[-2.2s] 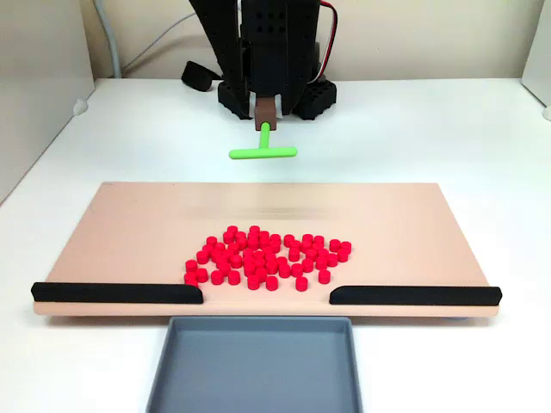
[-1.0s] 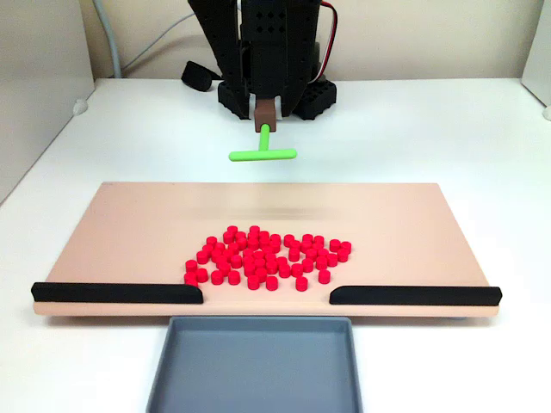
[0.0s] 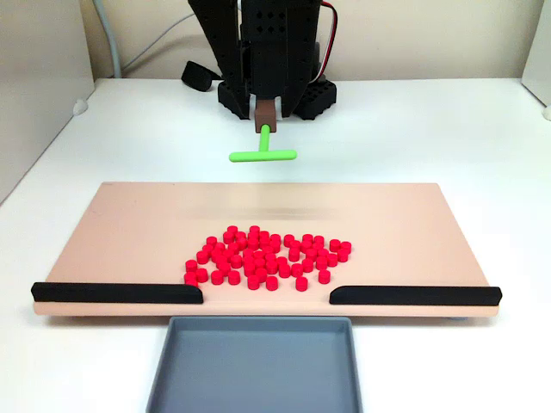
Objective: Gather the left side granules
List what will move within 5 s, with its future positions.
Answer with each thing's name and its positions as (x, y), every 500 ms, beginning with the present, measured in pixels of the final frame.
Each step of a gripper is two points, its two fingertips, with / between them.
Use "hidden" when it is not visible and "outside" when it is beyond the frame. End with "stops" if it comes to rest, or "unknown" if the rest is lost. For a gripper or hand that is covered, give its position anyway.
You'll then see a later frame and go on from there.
green T-shaped pusher with brown handle: (264, 134) (270, 135) (294, 132) (297, 132) (311, 145) (332, 151) (357, 160) (384, 172) (398, 181) (408, 191) (415, 198)
gripper: (275, 119)/(261, 119) (283, 120)/(270, 119) (312, 116)/(299, 115) (325, 118)/(311, 116) (345, 133)/(333, 130) (363, 139)/(353, 134) (393, 150)/(383, 144) (428, 168)/(418, 162) (436, 181)/(429, 174) (449, 192)/(442, 185) (454, 204)/(448, 196)

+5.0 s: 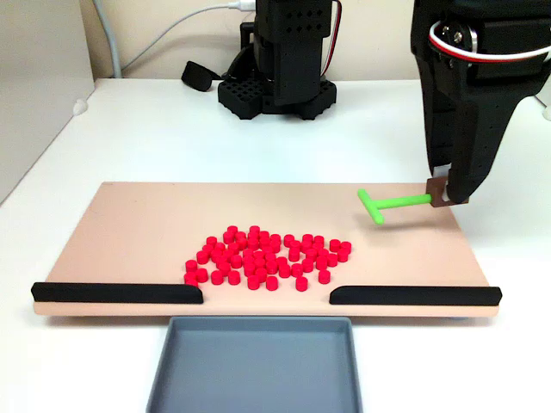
green T-shaped pusher with brown handle: (416, 199) (414, 206) (412, 213) (410, 220) (410, 224) (407, 231) (410, 237) (409, 241) (408, 243) (408, 244) (402, 244)
gripper: (456, 204)/(450, 196) (464, 219)/(459, 210) (459, 227)/(455, 219) (446, 229)/(442, 220) (447, 233)/(444, 224) (443, 241)/(440, 231) (446, 247)/(443, 238) (447, 252)/(444, 242) (444, 256)/(441, 246) (444, 257)/(441, 247) (436, 258)/(433, 248)

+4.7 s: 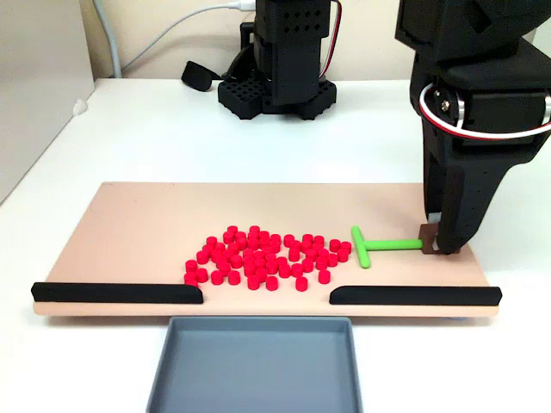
green T-shaped pusher with brown handle: (407, 244) (398, 245) (390, 245) (385, 247) (380, 248) (373, 249) (371, 250) (367, 250) (377, 235) (391, 217) (371, 162)
gripper: (441, 257)/(437, 248) (432, 259)/(429, 249) (423, 260)/(420, 250) (414, 262)/(412, 252) (410, 263)/(408, 253) (405, 264)/(403, 254) (402, 265)/(400, 254) (398, 265)/(396, 255) (397, 265)/(395, 255) (428, 228)/(425, 219) (446, 156)/(439, 149)

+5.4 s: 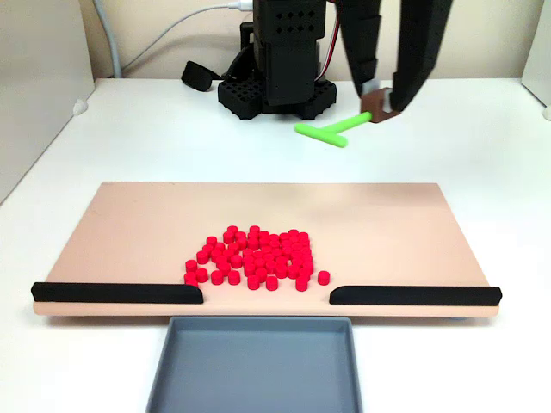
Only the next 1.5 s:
green T-shaped pusher with brown handle: (355, 119) (250, 89) (230, 107) (236, 120)
gripper: (392, 114)/(381, 109) (283, 84)/(270, 82) (256, 96)/(242, 95) (254, 109)/(239, 108)

